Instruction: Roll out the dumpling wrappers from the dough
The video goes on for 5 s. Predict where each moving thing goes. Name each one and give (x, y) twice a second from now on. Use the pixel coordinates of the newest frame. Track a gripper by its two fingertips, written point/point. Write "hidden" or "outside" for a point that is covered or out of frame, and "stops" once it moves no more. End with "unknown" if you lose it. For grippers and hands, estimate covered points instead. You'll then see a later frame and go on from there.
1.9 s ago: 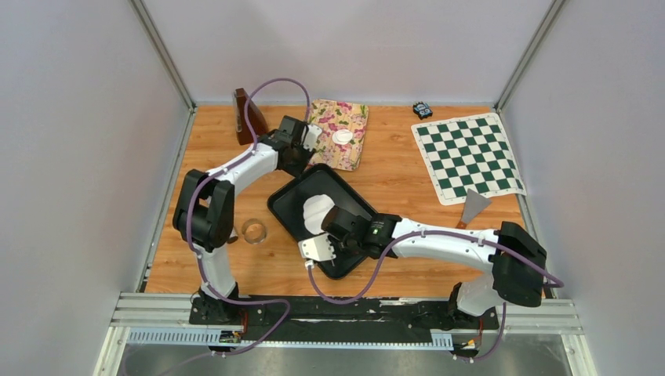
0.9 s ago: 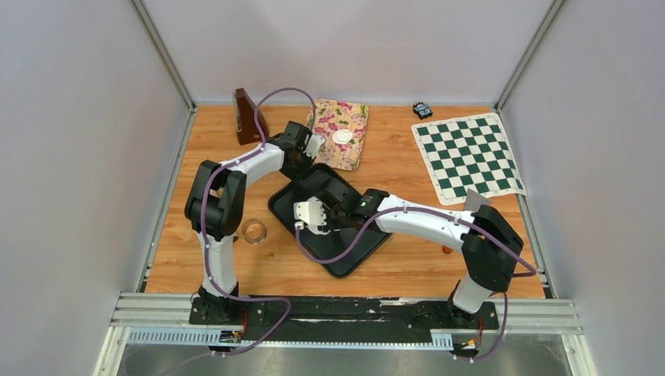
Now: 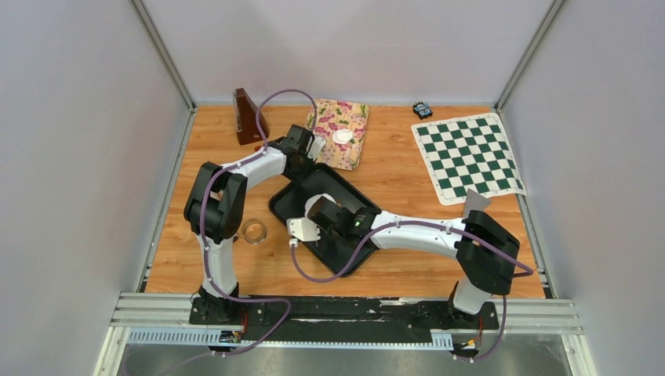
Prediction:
black tray: (329, 220) (329, 220) (329, 220) (330, 220) (330, 220) (331, 220) (336, 219) (342, 221) stops
wooden dough roller: hidden hidden (321, 207) (327, 213) hidden hidden hidden hidden (338, 219) (333, 218) (343, 224)
robot's right gripper: (334, 227)/(333, 219) (332, 228)/(331, 219) (326, 219)/(326, 210) (331, 227)/(330, 218) (336, 237)/(334, 228) (351, 248)/(347, 239) (357, 211)/(353, 202) (348, 215)/(342, 208) (345, 219)/(339, 213) (340, 218)/(334, 212) (354, 225)/(348, 219)

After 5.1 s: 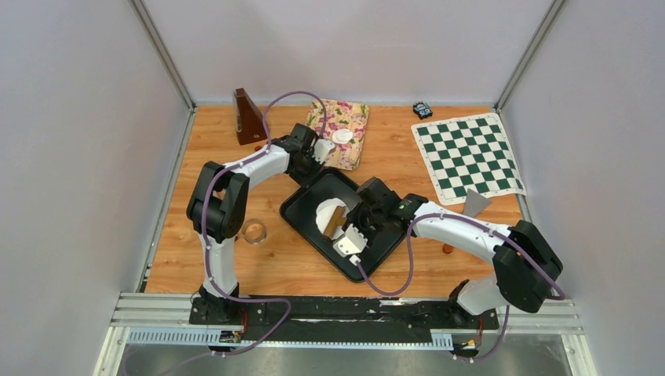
wooden dough roller: (345, 225) (353, 230) (362, 230) hidden hidden (337, 213) hidden hidden hidden (445, 166) hidden
robot's left gripper: (309, 185)/(309, 185) (312, 187)/(312, 187) (312, 187)/(312, 187) (312, 187)/(312, 187) (312, 187)/(312, 187) (312, 187)/(312, 187) (312, 187)/(312, 187) (310, 185)/(316, 190) (305, 173)/(323, 188) (293, 156)/(312, 171) (265, 148)/(286, 165)
robot's right gripper: (356, 226)/(350, 220) (364, 230)/(358, 223) (374, 234)/(368, 227) (374, 218)/(369, 211) (355, 218)/(350, 211) (347, 215)/(341, 208) (337, 208)/(333, 200) (375, 192)/(375, 183) (425, 179)/(432, 174) (443, 165)/(449, 160) (433, 174)/(442, 167)

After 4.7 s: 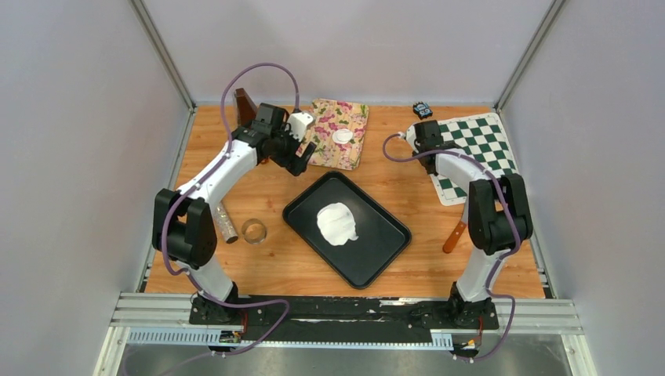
metal ring cutter: (253, 231) (253, 231) (253, 231) (253, 231) (254, 229) (279, 186) (314, 162) (340, 164) stops
robot's left gripper: (284, 154)/(304, 168) (248, 161)/(269, 178) (223, 181)/(241, 199) (238, 212)/(248, 224) (246, 219)/(251, 226) (255, 211)/(255, 211) (317, 153)/(317, 153) (339, 161)/(339, 161) stops
robot's right gripper: (442, 167)/(448, 162) (417, 189)/(437, 172) (402, 179)/(425, 159) (404, 184)/(427, 165) (402, 183)/(424, 164) (387, 187)/(403, 163) (375, 181)/(371, 152) (360, 177)/(354, 153) (353, 171)/(351, 148) (347, 176)/(343, 154) (344, 173)/(341, 155)

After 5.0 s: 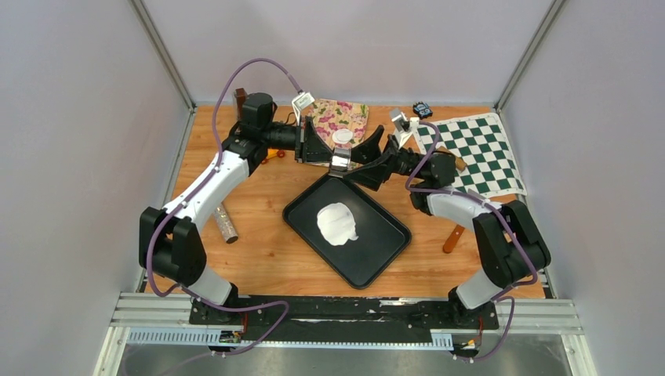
metal ring cutter: (340, 162) (338, 162) (340, 159) (339, 215) stops
robot's left gripper: (338, 159)/(338, 159) (338, 160)/(338, 160) (289, 131)/(300, 138) (258, 151)/(280, 156) (256, 156)/(278, 162) (272, 174)/(293, 180) (284, 185)/(303, 193) (293, 197)/(303, 202) (300, 201)/(300, 202) stops
robot's right gripper: (344, 173)/(341, 155) (342, 171)/(339, 156) (340, 164)/(342, 148) (349, 235)/(348, 215) (353, 226)/(349, 206) (347, 228)/(341, 209) (341, 230)/(334, 212) stops

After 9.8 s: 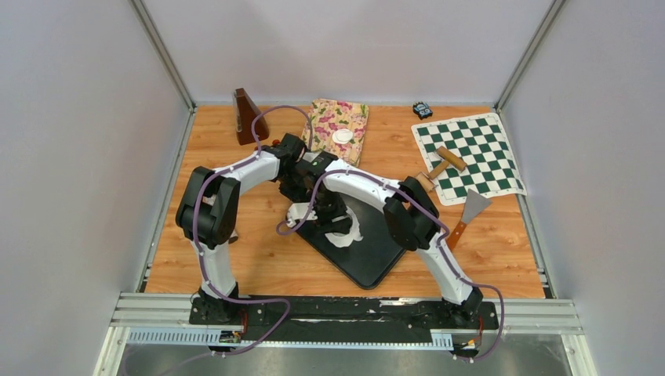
robot's right gripper: (347, 233)/(340, 217) (347, 234)/(337, 218) (347, 233)/(338, 217) (346, 233)/(338, 216) (343, 236)/(332, 212) (343, 232)/(332, 208) (343, 231)/(334, 205) (344, 232)/(336, 203) (337, 230)/(332, 200) (339, 236)/(334, 206) (339, 236)/(336, 211)

